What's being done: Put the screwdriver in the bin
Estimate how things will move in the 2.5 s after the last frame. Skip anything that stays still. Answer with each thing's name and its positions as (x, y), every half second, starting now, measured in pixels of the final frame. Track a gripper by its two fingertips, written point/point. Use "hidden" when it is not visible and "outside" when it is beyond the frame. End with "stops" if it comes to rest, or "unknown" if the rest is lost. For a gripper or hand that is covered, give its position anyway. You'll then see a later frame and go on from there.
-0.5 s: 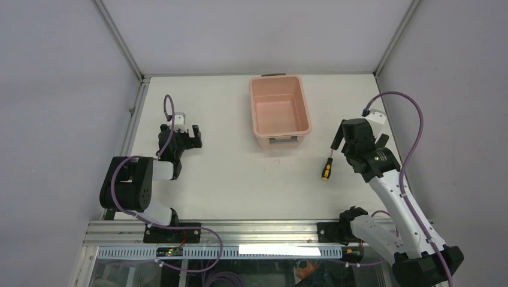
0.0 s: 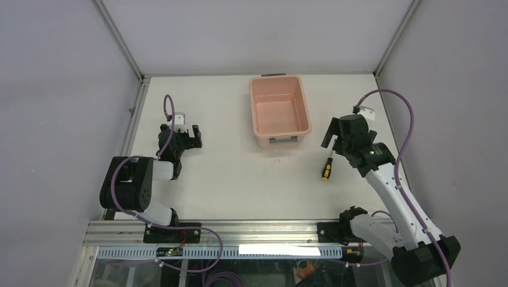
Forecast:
black and yellow screwdriver: (329, 163) (329, 163) (327, 162) (316, 113) (285, 101) (278, 115)
right gripper: (324, 147)/(367, 146) (314, 164)/(343, 170) (323, 163)/(330, 165) (312, 122)/(319, 123) (283, 112)/(291, 111) (276, 125)/(283, 123)

